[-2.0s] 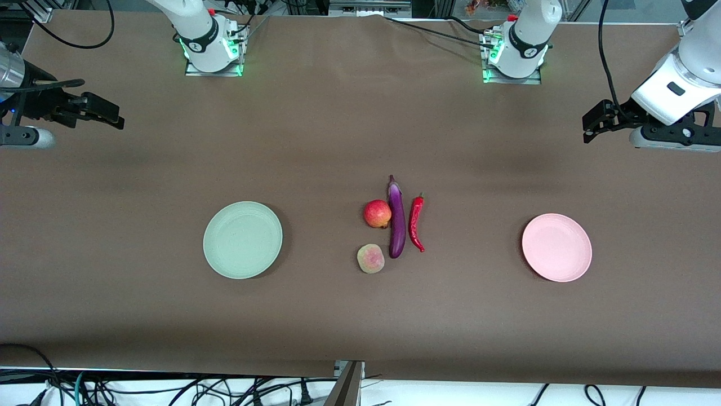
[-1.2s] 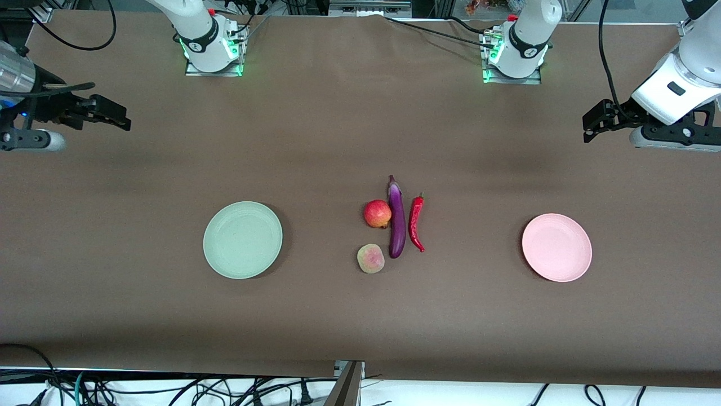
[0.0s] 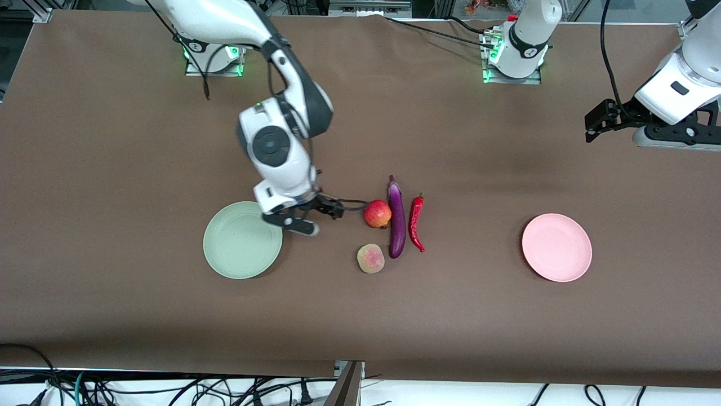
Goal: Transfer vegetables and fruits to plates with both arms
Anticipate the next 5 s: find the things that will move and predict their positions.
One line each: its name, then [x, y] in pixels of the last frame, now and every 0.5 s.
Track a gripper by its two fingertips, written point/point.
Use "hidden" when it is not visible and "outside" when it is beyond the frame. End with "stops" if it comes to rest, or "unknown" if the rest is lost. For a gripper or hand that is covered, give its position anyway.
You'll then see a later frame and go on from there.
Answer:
red pomegranate: [377, 214] [377, 214] [377, 214] [377, 214] [343, 224] [271, 238] [226, 248] stops
red chili pepper: [416, 223] [416, 223] [416, 223] [416, 223] [416, 223] [416, 223] [416, 223] [416, 223] [416, 224] [420, 227] [471, 239]
robot's left gripper: [588, 139]/[634, 143] [587, 139]/[634, 143] [587, 139]/[634, 143] [587, 139]/[634, 143] [576, 133]/[621, 138] [508, 166]/[544, 176] [437, 196]/[467, 209] [416, 200]/[442, 211] [410, 200]/[429, 209] [413, 206]/[421, 209] [472, 213]/[481, 215]
robot's right gripper: [302, 207]/[333, 216] [352, 204]/[380, 213] [361, 207]/[388, 216] [363, 208]/[387, 217] [339, 216]/[364, 224] [254, 232]/[283, 235] [204, 248]/[230, 248] [208, 247]/[237, 249] [237, 245]/[267, 251] [290, 255]/[320, 264] [340, 253]/[368, 259]

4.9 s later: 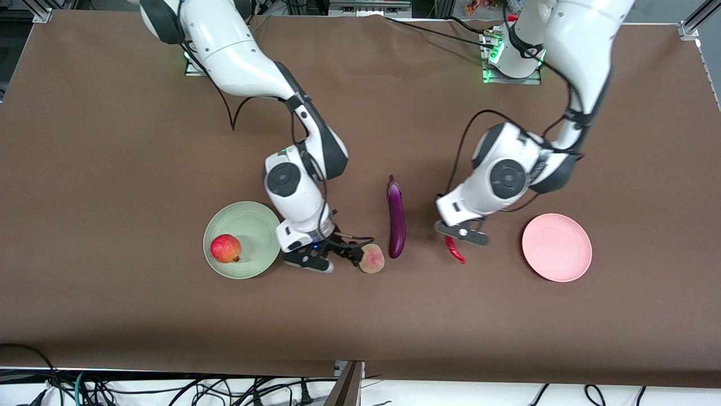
pale pink peach: [371, 258] [371, 258] [349, 262] [327, 266] [267, 253] [258, 242] stops
red chili pepper: [451, 236] [537, 248] [539, 245] stops
purple eggplant: [397, 218] [397, 218] [397, 218] [397, 218] [397, 218] [397, 218] [397, 218] [400, 216] [402, 215] [403, 215] [433, 218]
robot's left gripper: [448, 211]/[457, 214] [534, 221]/[543, 225] [549, 225]/[558, 230] [545, 225]/[559, 234] [508, 211]/[537, 229] [427, 200]/[458, 210] [394, 209]/[422, 215] [393, 210]/[409, 212] [394, 210]/[410, 212] [384, 210]/[410, 214] [393, 217]/[405, 218]
robot's right gripper: [328, 256]/[356, 263] [356, 248]/[384, 252] [358, 254]/[380, 256] [314, 258]/[339, 259] [247, 254]/[271, 254] [239, 238]/[269, 239] [230, 224]/[262, 225] [167, 164]/[207, 163] [126, 130]/[168, 131] [116, 131]/[158, 133] [115, 131]/[156, 133]

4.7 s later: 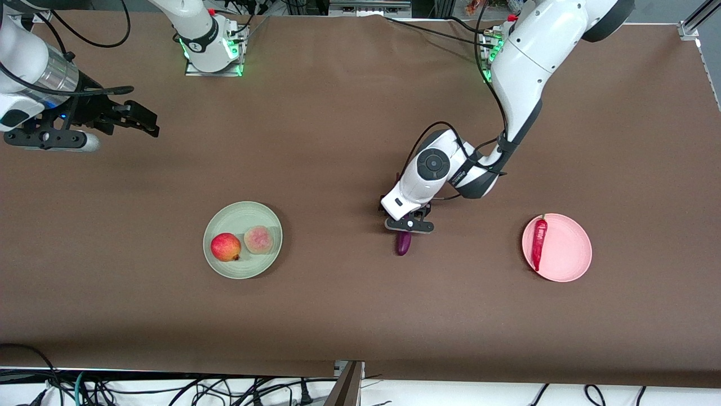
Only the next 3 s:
purple eggplant: [403, 215] [448, 220] [492, 225] [552, 231] [585, 237] [578, 242] [578, 242]
robot's left gripper: [386, 211]/[409, 214] [402, 220]/[414, 221] [474, 221]/[486, 224] [552, 226]/[564, 232] [578, 233]/[590, 239] [565, 225]/[595, 243] [572, 179]/[613, 196]

